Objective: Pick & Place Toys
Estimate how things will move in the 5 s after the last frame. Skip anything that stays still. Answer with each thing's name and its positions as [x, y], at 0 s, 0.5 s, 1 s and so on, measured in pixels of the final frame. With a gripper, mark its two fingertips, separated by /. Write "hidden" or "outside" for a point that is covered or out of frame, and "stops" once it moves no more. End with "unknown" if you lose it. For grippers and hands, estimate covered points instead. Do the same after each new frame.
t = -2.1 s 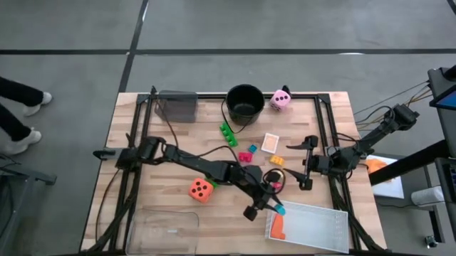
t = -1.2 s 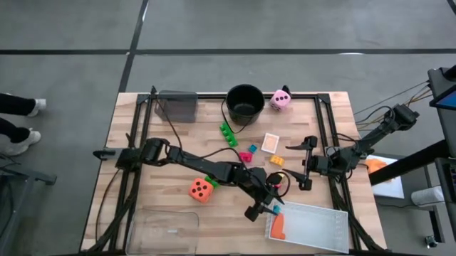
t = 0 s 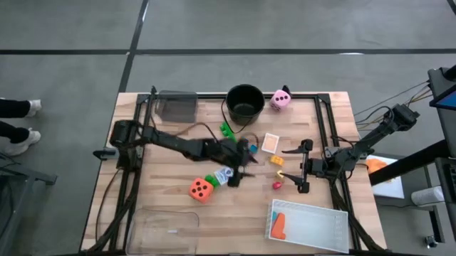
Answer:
large pink toy brick: [245, 157] [245, 157] [245, 157] [245, 157] [245, 158] [244, 158] [244, 159] [244, 161] [247, 163] [249, 164] [250, 166]
robot's left gripper: [257, 160]/[254, 174] [246, 144]/[246, 155] [244, 142]/[245, 154] [245, 144]/[245, 156] [242, 149]/[241, 160] [241, 154]/[240, 161] [241, 156]/[240, 159] [243, 156]/[242, 159] [247, 159]/[247, 162] stops
robot's right gripper: [280, 173]/[282, 153] [280, 173]/[282, 153] [280, 173]/[282, 153] [280, 173]/[282, 153] [280, 173]/[282, 154] [280, 173]/[282, 154] [280, 173]/[282, 154] [278, 175]/[280, 156] [269, 177]/[271, 159] [254, 178]/[255, 159] [249, 176]/[252, 158]

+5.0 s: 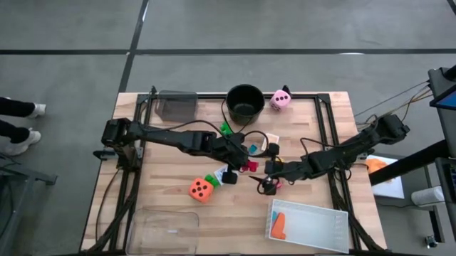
large pink toy brick: [250, 166] [251, 167] [251, 169] [256, 177] [275, 189] [288, 203] [290, 217] [299, 229] [304, 234] stops
robot's left gripper: [249, 162]/[248, 165] [250, 162]/[249, 165] [251, 165]/[248, 176] [228, 155]/[225, 169] [214, 153]/[212, 167] stops
robot's right gripper: [249, 176]/[252, 158] [250, 171]/[251, 163] [251, 171]/[252, 164] [255, 181]/[254, 174] [278, 194]/[275, 187] [296, 213]/[291, 206] [296, 225]/[294, 218] [293, 233]/[291, 216] [278, 210]/[277, 193] [262, 209]/[259, 193] [266, 160]/[269, 148]

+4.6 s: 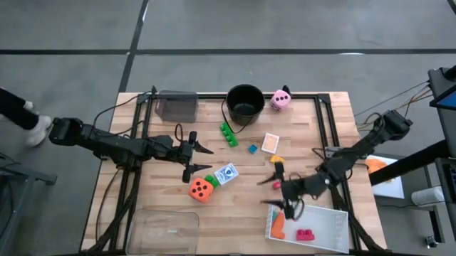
large yellow toy brick: [277, 160] [277, 160] [277, 160] [277, 160] [277, 160] [275, 161] [271, 164] [267, 166] [281, 201] [287, 216] hidden
robot's right gripper: [260, 201]/[258, 185] [271, 157]/[274, 145] [277, 162]/[279, 151] [277, 165]/[279, 154] [278, 166]/[280, 156] [279, 163]/[279, 158] [277, 162]/[278, 157] [267, 173]/[265, 167] [284, 209]/[280, 204] [293, 223]/[290, 217] [293, 228]/[290, 215]

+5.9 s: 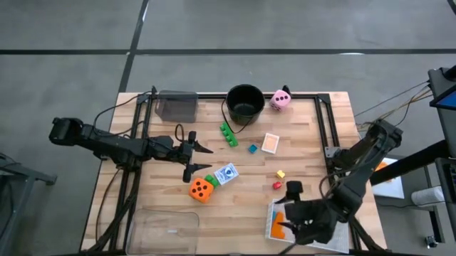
small yellow toy block: [280, 174] [280, 174] [280, 174] [280, 174] hidden hidden hidden hidden [271, 166] [276, 181] [284, 204]
robot's left gripper: [213, 153]/[212, 166] [213, 153]/[212, 166] [213, 153]/[212, 166] [211, 139]/[212, 151] stops
robot's right gripper: [278, 223]/[276, 205] [261, 231]/[254, 214] [270, 180]/[268, 165] [284, 163]/[286, 151] [277, 174]/[280, 163] [277, 180]/[281, 170] [279, 178]/[281, 173] [281, 175]/[281, 172] [273, 165]/[274, 162] [276, 191]/[275, 187] [290, 219]/[289, 216]

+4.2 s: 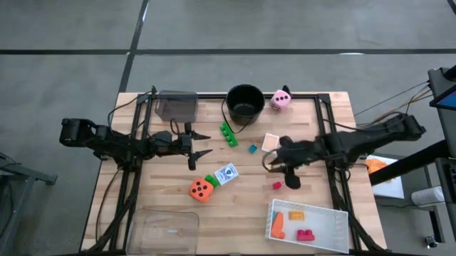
small yellow toy block: [271, 166] [279, 190] [287, 214] hidden [291, 228] stops
robot's right gripper: [269, 171]/[269, 168] [283, 204]/[282, 200] [291, 226]/[290, 222] [286, 235]/[286, 222] [271, 214]/[271, 198] [273, 186]/[276, 173] [274, 179]/[277, 167] [274, 188]/[277, 178] [281, 182]/[282, 171] [277, 179]/[277, 168] [277, 185]/[276, 175]

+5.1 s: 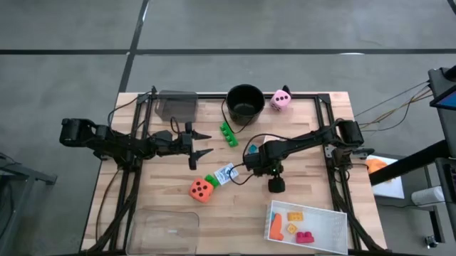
small pink toy block: hidden hidden hidden hidden hidden hidden hidden [260, 199] [277, 212] hidden [284, 218]
robot's right gripper: [276, 184]/[276, 173] [276, 186]/[275, 175] [276, 179]/[275, 168] [271, 171]/[270, 159] [271, 174]/[270, 163] [271, 171]/[271, 168] [268, 174]/[267, 170] [253, 198]/[251, 194] [276, 217]/[274, 214] [289, 221]/[289, 215] [281, 222]/[283, 209]

